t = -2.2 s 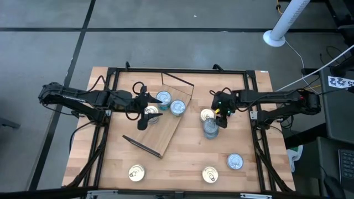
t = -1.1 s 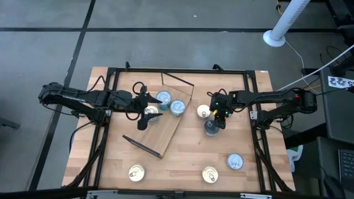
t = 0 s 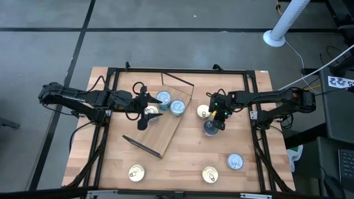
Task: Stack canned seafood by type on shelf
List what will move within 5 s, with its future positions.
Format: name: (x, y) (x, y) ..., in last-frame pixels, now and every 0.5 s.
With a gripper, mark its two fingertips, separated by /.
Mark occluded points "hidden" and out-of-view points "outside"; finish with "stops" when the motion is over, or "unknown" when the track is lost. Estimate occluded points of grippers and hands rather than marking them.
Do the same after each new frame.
robot's left gripper: (163, 103)/(163, 114) (163, 103)/(163, 114) (163, 103)/(163, 114) (163, 103)/(163, 114) (166, 104)/(166, 115) (189, 107)/(189, 119) (206, 121)/(204, 131) (208, 135)/(203, 142) (208, 134)/(203, 140) (209, 132)/(203, 137) (211, 128)/(206, 133)

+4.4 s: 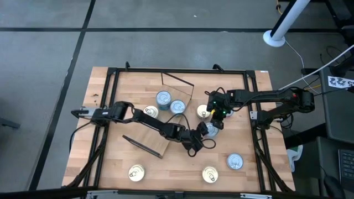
silver-lidded can with red label: (211, 129) (211, 129) (211, 129) (212, 129) (212, 128) (212, 128) (212, 128) (208, 124) (203, 118) (193, 120) (182, 122)
robot's left gripper: (209, 133)/(203, 138) (211, 129)/(206, 134) (211, 128)/(206, 133) (213, 128)/(209, 133) (213, 126)/(209, 130) (212, 127)/(210, 130) (211, 129)/(209, 131) (209, 125)/(208, 128) (200, 117)/(199, 121) (180, 119)/(179, 124) (173, 122)/(171, 126)
robot's right gripper: (211, 122)/(211, 122) (211, 122)/(211, 122) (213, 122)/(213, 122) (214, 123)/(214, 123) (214, 123)/(214, 123) (214, 123)/(214, 122) (213, 122)/(214, 119) (214, 120)/(215, 116) (213, 118)/(214, 114) (208, 115)/(209, 112) (197, 116)/(197, 113)

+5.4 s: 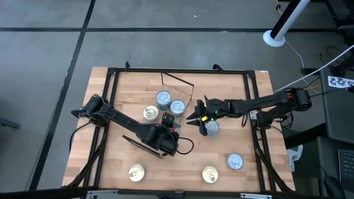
robot's right gripper: (187, 123)/(187, 119) (182, 129)/(182, 125) (181, 128)/(182, 124) (179, 135)/(179, 131) (176, 133)/(176, 129) stops

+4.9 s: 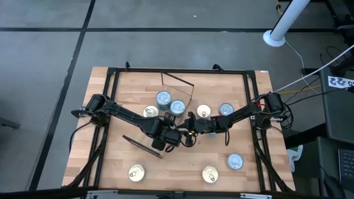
robot's left gripper: (171, 125)/(168, 133) (177, 122)/(174, 130) (178, 116)/(176, 125) (162, 131)/(161, 142) (145, 158)/(147, 170) (142, 176)/(144, 187) (142, 178)/(145, 187) (138, 173)/(144, 181) (138, 174)/(144, 181) (137, 172)/(142, 179) (140, 176)/(141, 179)
robot's right gripper: (176, 131)/(176, 127) (178, 130)/(179, 126) (182, 129)/(182, 125) (182, 133)/(182, 129) (186, 149)/(184, 145) (184, 150)/(182, 145) (185, 155)/(180, 145) (181, 155)/(178, 145) stops

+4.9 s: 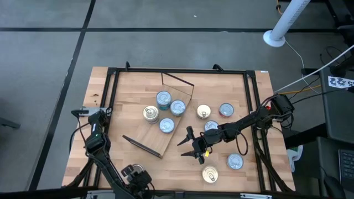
gold pull-tab can: (137, 172) (138, 171) (141, 169) (150, 167) (158, 169) (168, 165) (174, 160) (178, 156) hidden hidden hidden
robot's left gripper: (139, 175)/(141, 178) (141, 178)/(141, 178) (145, 177)/(145, 177) (154, 175)/(154, 175) (161, 177)/(161, 177) (172, 174)/(172, 174) (180, 169)/(180, 169) (183, 163)/(183, 163) (184, 161)/(184, 161) (185, 159)/(185, 159) (187, 158)/(187, 158)
robot's right gripper: (181, 155)/(177, 146) (181, 155)/(177, 146) (181, 155)/(177, 146) (181, 155)/(178, 146) (184, 155)/(180, 146) (189, 159)/(183, 153) (190, 158)/(184, 153) (192, 157)/(186, 153) (191, 153)/(185, 149) stops

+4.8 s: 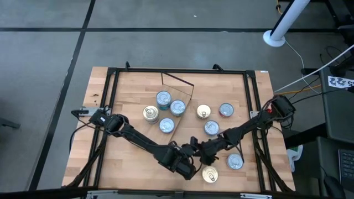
robot's left gripper: (186, 158)/(186, 158) (188, 157)/(188, 157) (188, 156)/(188, 156) (189, 155)/(189, 155) (188, 155)/(188, 155) (188, 155)/(188, 155) (184, 161)/(186, 164) (179, 157)/(181, 164) (181, 155)/(181, 160) (182, 155)/(182, 157) (183, 154)/(183, 154)
robot's right gripper: (192, 155)/(187, 150) (192, 153)/(187, 148) (193, 153)/(188, 148) (193, 153)/(188, 147) (193, 154)/(188, 148) (194, 154)/(188, 148) (193, 153)/(188, 147) stops

